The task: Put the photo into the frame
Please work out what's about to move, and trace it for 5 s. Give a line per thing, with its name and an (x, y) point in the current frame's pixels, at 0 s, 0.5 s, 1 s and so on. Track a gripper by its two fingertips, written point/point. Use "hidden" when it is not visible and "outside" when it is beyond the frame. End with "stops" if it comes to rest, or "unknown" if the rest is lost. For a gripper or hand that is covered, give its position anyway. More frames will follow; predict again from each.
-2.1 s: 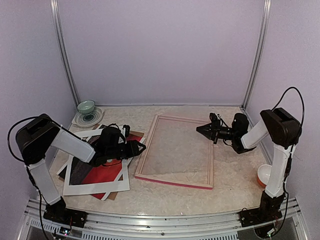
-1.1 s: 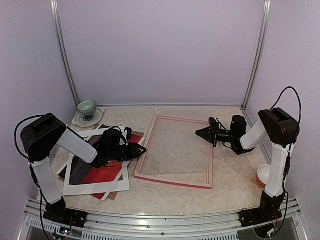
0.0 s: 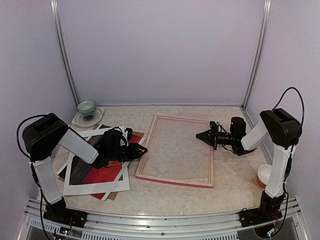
robot's right gripper: (196, 136)/(196, 136) (196, 136)/(196, 136) (196, 134)/(196, 134) (196, 134)/(196, 134) (197, 138)/(197, 138) (195, 136)/(197, 143) (194, 132)/(199, 144) (196, 133)/(204, 144) (200, 131)/(211, 140) (206, 129)/(220, 137) (209, 133)/(222, 138)

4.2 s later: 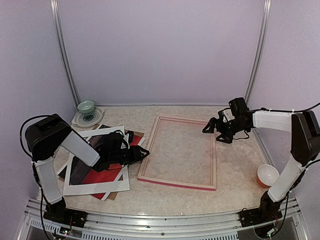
robot's left gripper: (144, 155)/(149, 153) (144, 156)/(149, 153) (148, 159)/(154, 157) stops
robot's right gripper: (203, 131)/(216, 139) (207, 130)/(221, 137) (213, 134)/(225, 138) (219, 138)/(230, 140) (218, 142)/(229, 144) (213, 143)/(224, 144) (216, 134)/(228, 134) (210, 121)/(222, 120) (213, 124)/(225, 122) stops

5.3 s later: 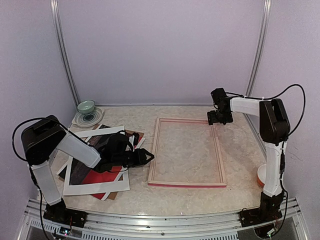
pink wooden picture frame: (186, 151) (186, 151) (186, 151) (186, 151) (187, 151) (190, 150) stops
clear acrylic sheet: (186, 151) (186, 151) (186, 151) (186, 151) (187, 151) (190, 150) stops
robot's left gripper: (146, 159)/(154, 157) (146, 146)/(155, 146) (148, 154)/(157, 155) (149, 155)/(157, 157) (150, 155)/(158, 157) (157, 157)/(164, 157) (156, 150)/(164, 149) (140, 136)/(156, 135) (122, 139)/(140, 138) (117, 145)/(136, 144) (114, 153)/(134, 154)
robot's right gripper: (211, 122)/(225, 120) (215, 136)/(231, 135) (215, 142)/(231, 143) (213, 143)/(228, 143) (211, 145)/(225, 147) (207, 139)/(220, 142) (209, 130)/(223, 134) (219, 100)/(233, 108) (225, 90)/(235, 101) (226, 86)/(236, 97) (199, 115)/(212, 120)

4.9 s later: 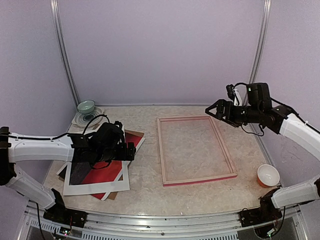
robot's left gripper: (115, 150)/(135, 150) (103, 157)/(121, 153) (99, 162)/(112, 156) (104, 175)/(117, 170) (106, 182)/(119, 175) (107, 186)/(119, 180) (110, 186)/(122, 180) stops
robot's right gripper: (206, 111)/(219, 117) (150, 144)/(165, 146) (128, 163)/(142, 167) (122, 166)/(135, 173) (120, 167)/(133, 175) (119, 165)/(132, 174) (119, 164)/(131, 173) (121, 162)/(131, 172) (120, 160)/(128, 171) (122, 164)/(127, 170) (124, 168)/(128, 172)

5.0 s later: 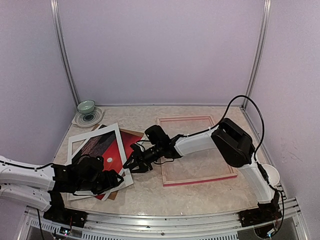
white mat board: (97, 161) (96, 161) (95, 161) (99, 160) (119, 150) (136, 146) (156, 142) (166, 142) (173, 142) (179, 143) (183, 143)
robot's left gripper: (111, 185)/(123, 179) (111, 186)/(123, 180) (111, 186)/(123, 180) (104, 178)/(120, 170) (101, 168)/(119, 161) (104, 163)/(122, 157) (111, 160)/(129, 156) (116, 162)/(134, 158) (118, 163)/(136, 160) (121, 163)/(139, 161) (122, 164)/(140, 163)
robot's right gripper: (124, 168)/(128, 172) (125, 169)/(128, 172) (126, 171)/(126, 171) (129, 171)/(129, 171) (147, 155)/(147, 155) (167, 153)/(167, 153) (188, 149)/(188, 149) (197, 149)/(197, 149) (207, 152)/(207, 152) (214, 157)/(214, 157) (217, 156)/(217, 156)

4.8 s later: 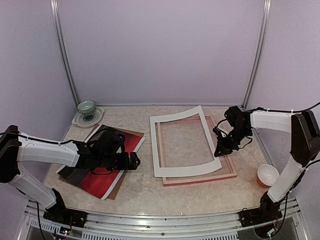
pink wooden picture frame: (193, 149) (193, 149) (194, 149) (194, 149) (194, 149) (194, 149) (194, 149) (194, 149) (192, 148) (189, 148) (186, 147)
clear acrylic sheet: (193, 149) (193, 149) (194, 149) (194, 149) (194, 149) (194, 149) (194, 149) (194, 149) (192, 148) (189, 148) (186, 147)
white mat board: (182, 143) (185, 144) (185, 143) (189, 134) (193, 136) (195, 139) (196, 141) (197, 139) (197, 139) stops
robot's left gripper: (121, 163)/(140, 162) (124, 163)/(142, 161) (124, 162)/(142, 162) (125, 162)/(143, 161) (128, 160)/(146, 159) (139, 158)/(156, 156) (150, 146)/(168, 144) (148, 140)/(162, 139) (153, 138)/(163, 138) (155, 138)/(161, 138) (149, 132)/(155, 131)
robot's right gripper: (216, 155)/(216, 155) (220, 157)/(220, 157) (220, 155)/(220, 155) (219, 145)/(219, 145) (224, 148)/(224, 148) (227, 152)/(229, 152) (228, 155)/(230, 155) (230, 150)/(232, 150) (230, 148)/(232, 147) (229, 147)/(232, 146) (226, 148)/(229, 147)

